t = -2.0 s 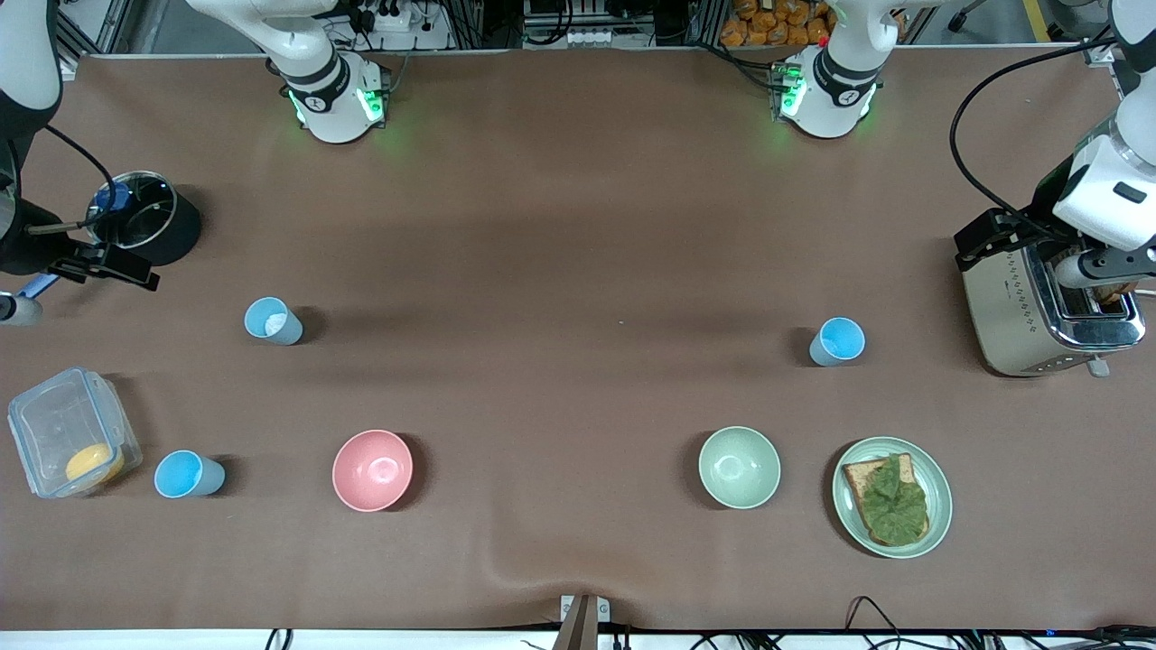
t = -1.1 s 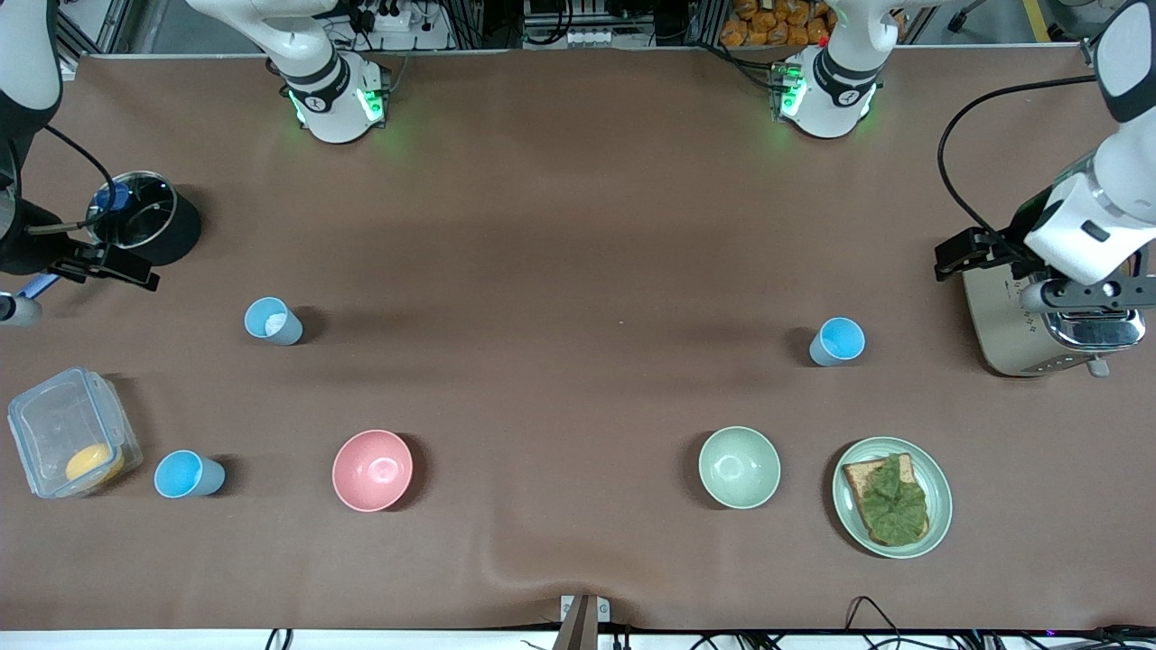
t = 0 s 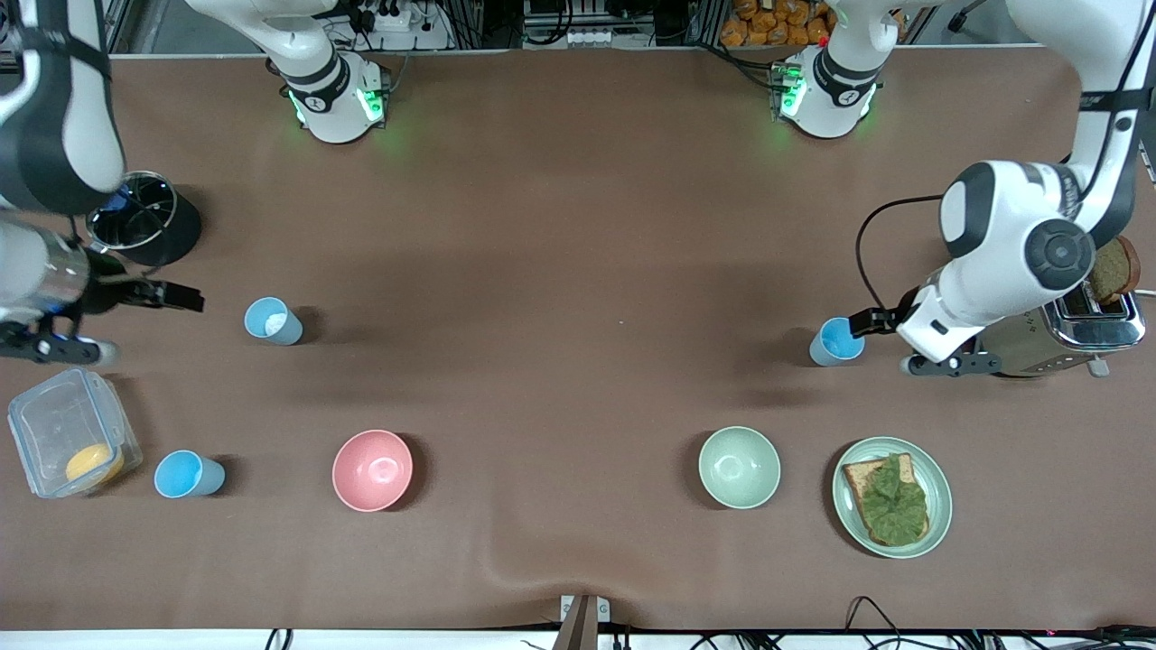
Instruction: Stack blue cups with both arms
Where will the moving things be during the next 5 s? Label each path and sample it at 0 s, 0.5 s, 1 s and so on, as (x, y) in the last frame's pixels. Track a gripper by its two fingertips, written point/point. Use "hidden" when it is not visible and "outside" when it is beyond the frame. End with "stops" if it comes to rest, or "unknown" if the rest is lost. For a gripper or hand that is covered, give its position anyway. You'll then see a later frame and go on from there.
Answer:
pale blue cup: (273, 321) (273, 321) (273, 321) (273, 321) (273, 321) (331, 314) (391, 307) (472, 310) (519, 319) stops
bright blue cup: (836, 341) (836, 341) (836, 341) (838, 345) (864, 338) (904, 318) (944, 298) (961, 284) (941, 275) (902, 266) (743, 295)
robot's left gripper: (855, 335)/(908, 333) (843, 337)/(894, 336) (840, 337)/(879, 337) (856, 347)/(859, 347) (885, 341)/(887, 341) (917, 324)/(919, 324) (978, 301)/(980, 301) (993, 283)/(995, 283) (982, 275)/(984, 275) (951, 267)/(953, 267) (771, 299)/(772, 299)
robot's right gripper: (140, 299)/(201, 305) (200, 332)/(252, 338) (233, 318)/(282, 325) (258, 318)/(305, 325) (274, 317)/(305, 321) (291, 313)/(292, 313) (374, 312)/(375, 313) (502, 310)/(503, 311) (536, 315)/(540, 318) (478, 316)/(517, 336) (298, 330)/(352, 340)

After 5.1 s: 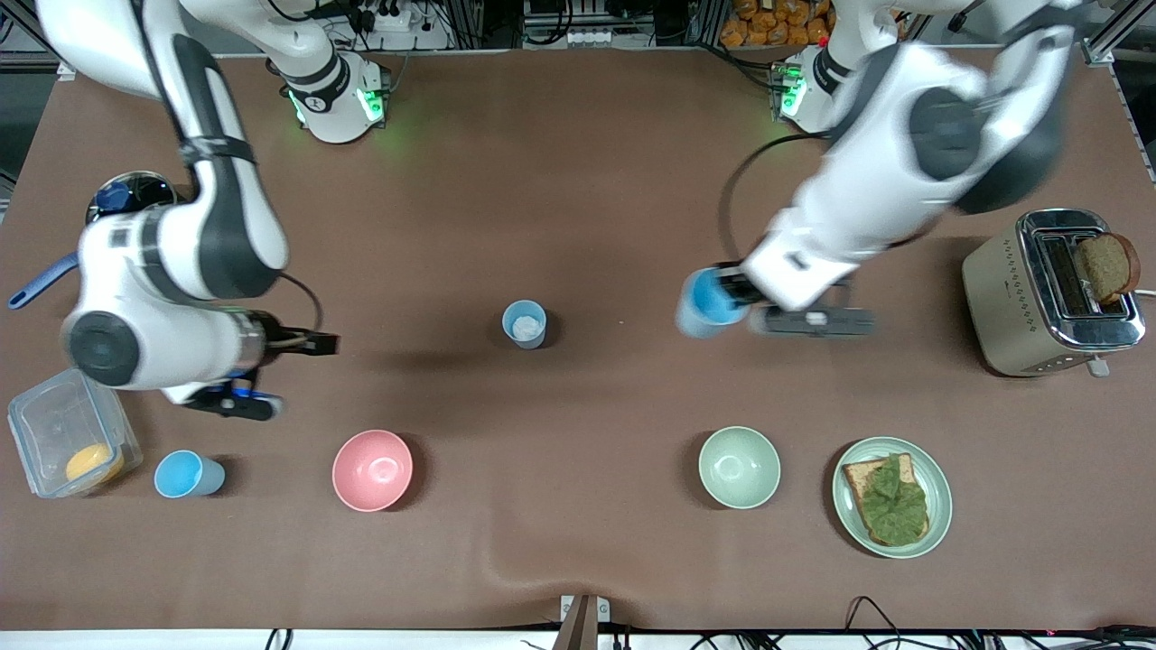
bright blue cup: (710, 302) (569, 306) (523, 310) stops
robot's left gripper: (735, 303)/(736, 303) (584, 299)/(586, 299) (542, 304)/(543, 304) (535, 305)/(536, 305) (537, 307)/(540, 307) (527, 316)/(565, 307) (654, 350)/(712, 329) (851, 337)/(922, 329) (930, 291)/(1007, 286) (948, 272)/(1028, 271) (948, 266)/(1026, 263)
robot's right gripper: (277, 330)/(332, 339) (167, 309)/(229, 315) (97, 279)/(164, 282) (102, 263)/(168, 265) (89, 259)/(157, 261) (86, 257)/(155, 258) (87, 256)/(156, 258) (88, 257)/(157, 258) (88, 257)/(157, 258) (80, 272)/(150, 273) (79, 274)/(149, 275)

